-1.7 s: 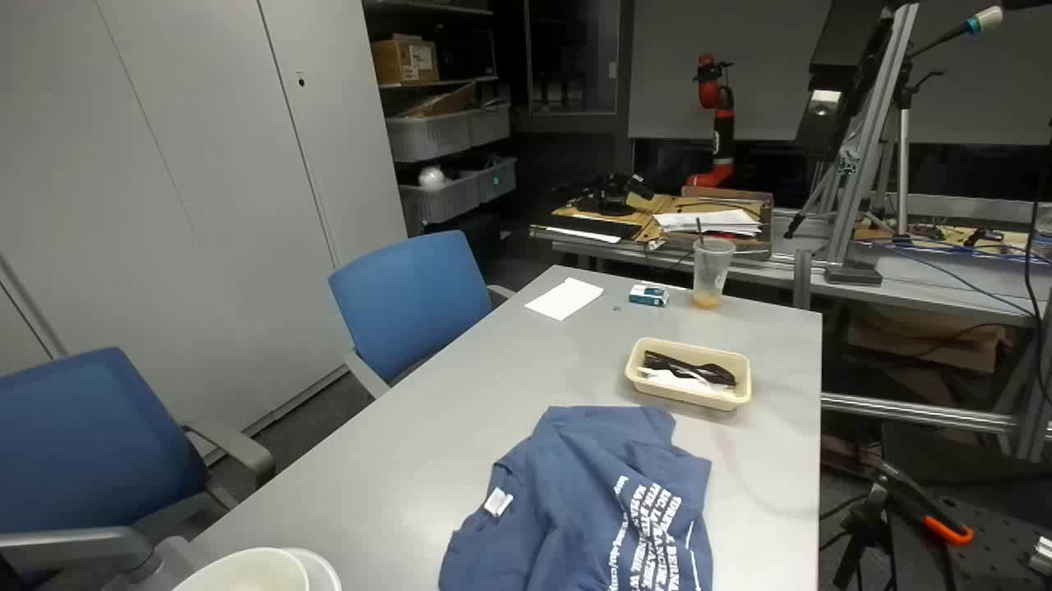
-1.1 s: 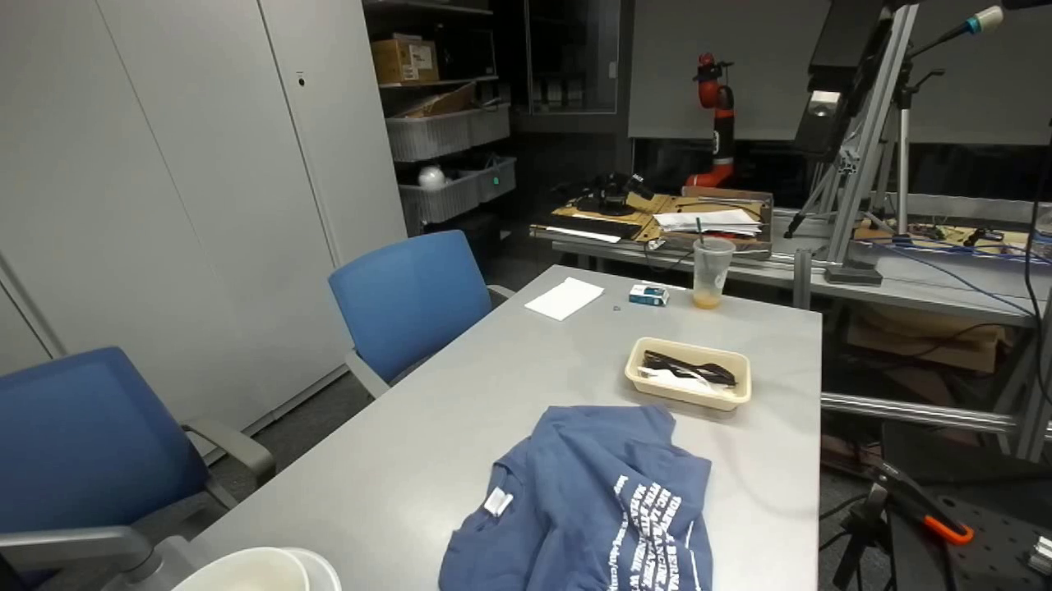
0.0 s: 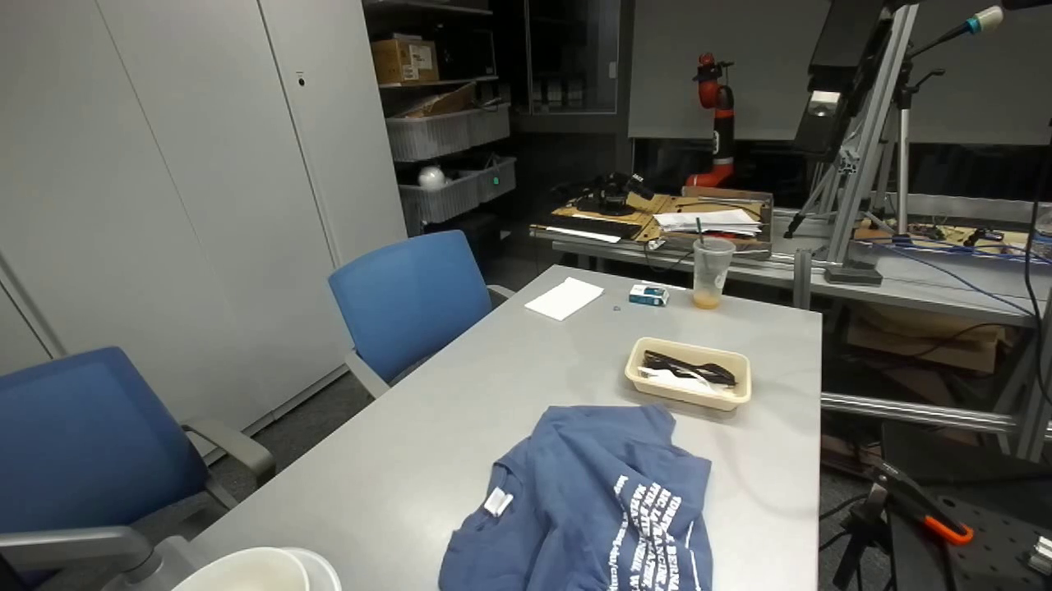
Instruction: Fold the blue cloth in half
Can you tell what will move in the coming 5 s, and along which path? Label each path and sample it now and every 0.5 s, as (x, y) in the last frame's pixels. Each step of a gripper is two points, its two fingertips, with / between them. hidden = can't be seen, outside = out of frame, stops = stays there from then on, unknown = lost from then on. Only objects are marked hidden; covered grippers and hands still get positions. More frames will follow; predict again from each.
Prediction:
gripper: (820, 158)/(807, 152) (819, 158)/(807, 153) (819, 160)/(806, 154) (819, 160)/(806, 154) (818, 163)/(805, 159) (812, 252)/(803, 272) (772, 362)/(778, 416) (754, 414)/(775, 490) (750, 417)/(771, 493) (698, 491)/(714, 571) outside

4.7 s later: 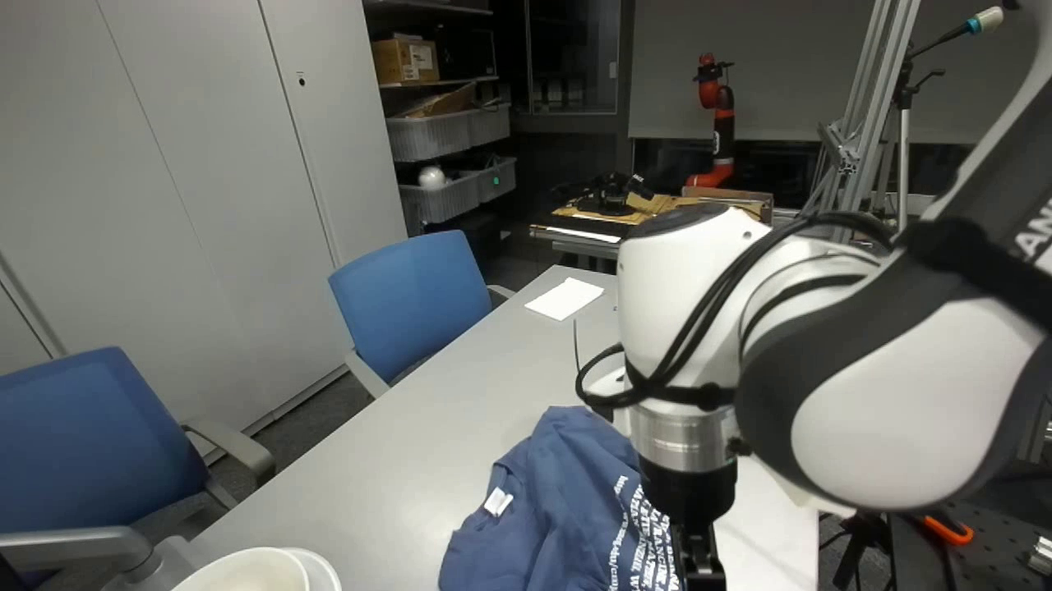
gripper: (682, 543)/outside outside outside outside outside outside outside outside outside outside outside

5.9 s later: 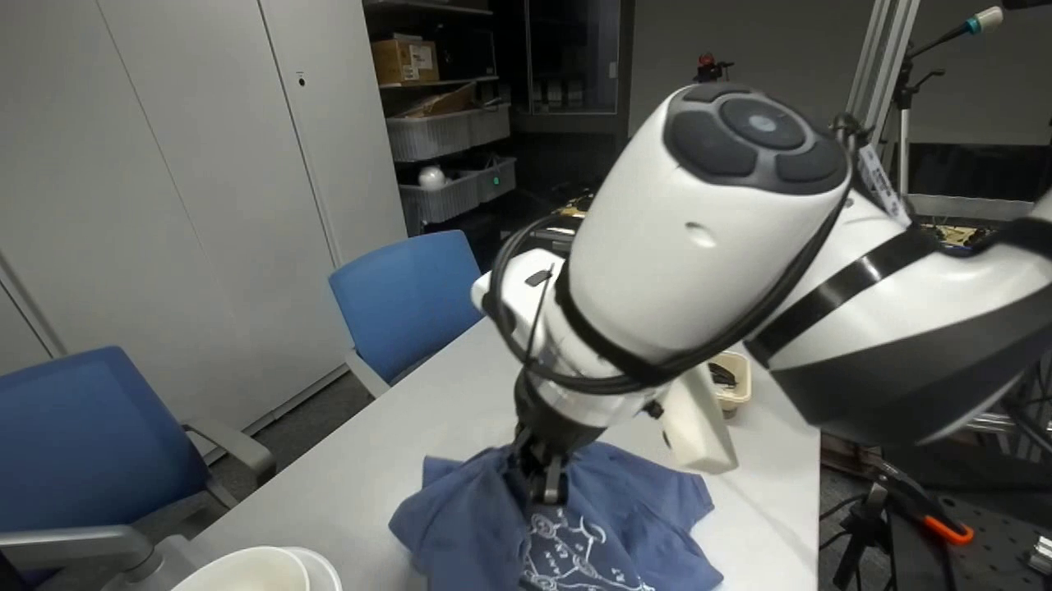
blue printed T-shirt: (567, 532) (604, 513) (621, 527) (621, 527) (621, 527) (621, 527) (621, 527) (621, 527) (621, 527) (622, 524) (625, 519)
gripper: (517, 455)/(517, 461) (649, 424)/(649, 429) (720, 452)/(716, 488) (687, 478)/(686, 568) (652, 522)/outside (653, 521)/outside (614, 439)/(619, 511) (610, 462)/(609, 529) (597, 482)/(600, 549) (586, 504)/(588, 548) (583, 517)/(583, 522)

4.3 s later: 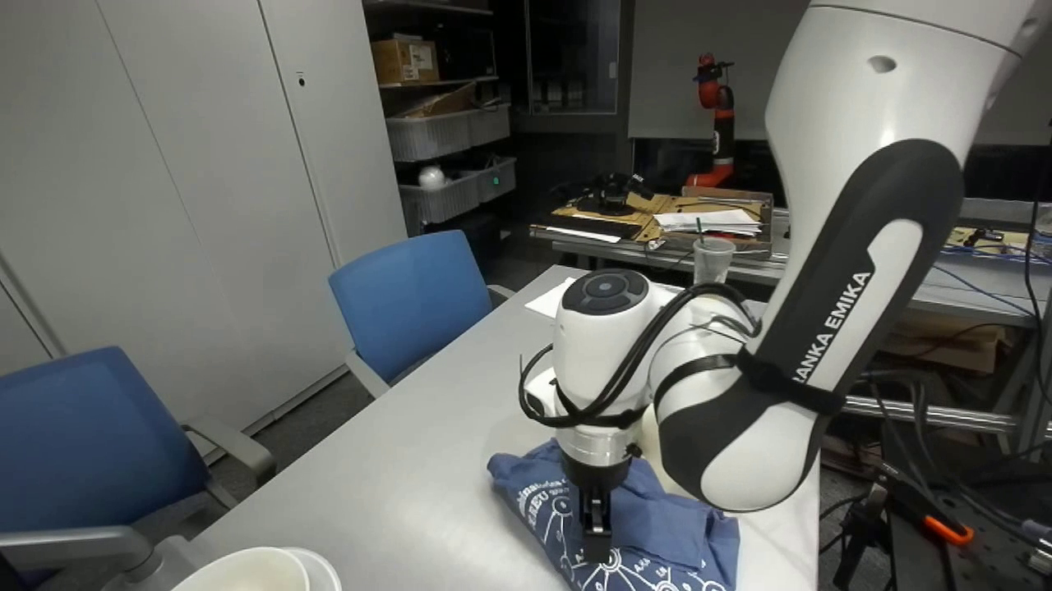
blue printed T-shirt: (621, 527) (624, 522) (626, 516) (630, 495) stops
gripper: (589, 493)/(593, 554) (584, 513)/(585, 535) (588, 497)/(588, 501) (601, 414)/(602, 424) (603, 385)/(607, 429) (594, 370)/(594, 423) (605, 382)/(601, 432) (610, 405)/(604, 454) (616, 433)/(612, 452) (610, 462)/(610, 463) (602, 413)/(602, 414)

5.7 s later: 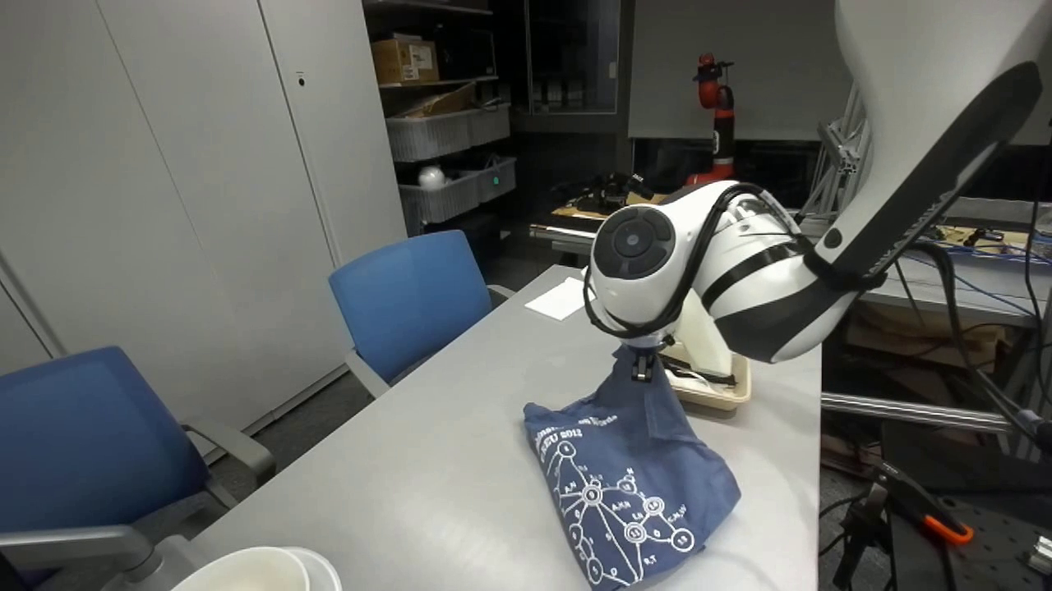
blue printed T-shirt: (630, 474) (631, 484) (631, 486) (631, 486) (631, 486) (631, 486) (631, 486) (629, 489) (620, 506) (610, 523) (601, 538)
gripper: (648, 353)/(648, 354) (679, 333)/(673, 361) (642, 344)/(623, 393) (615, 356)/(580, 395) (626, 370)/(586, 403) (647, 393)/(601, 415) (634, 417)/(590, 435) (631, 435)/(592, 455) (622, 448)/(588, 473) (598, 477)/(571, 512) (585, 503)/(566, 547)

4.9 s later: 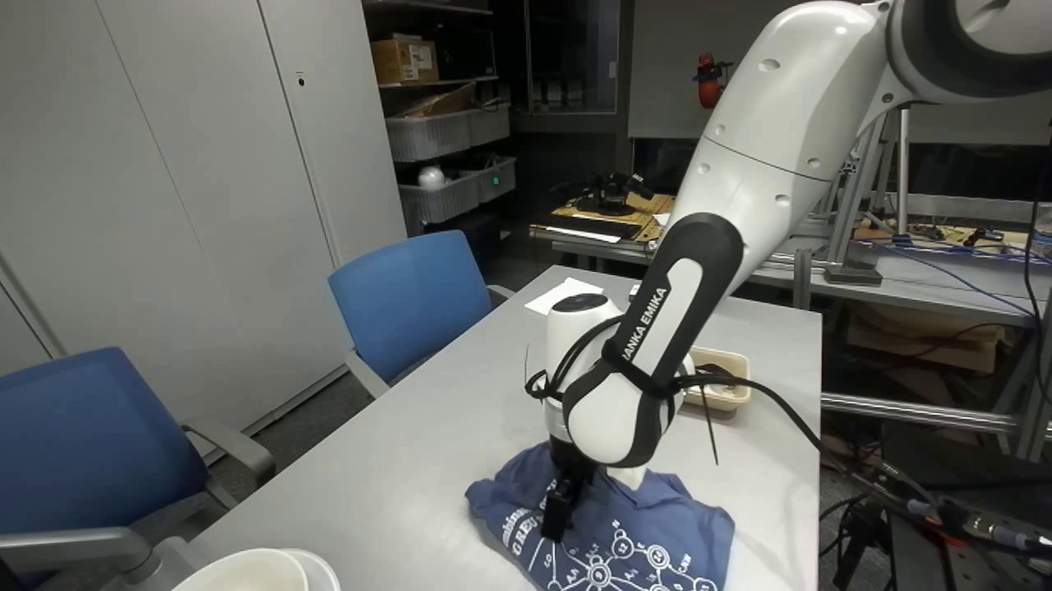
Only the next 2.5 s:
gripper: (587, 498)/(566, 541) (582, 508)/(567, 558) (591, 494)/(573, 555) (599, 484)/(580, 557) (620, 446)/(603, 529) (684, 417)/(674, 501)

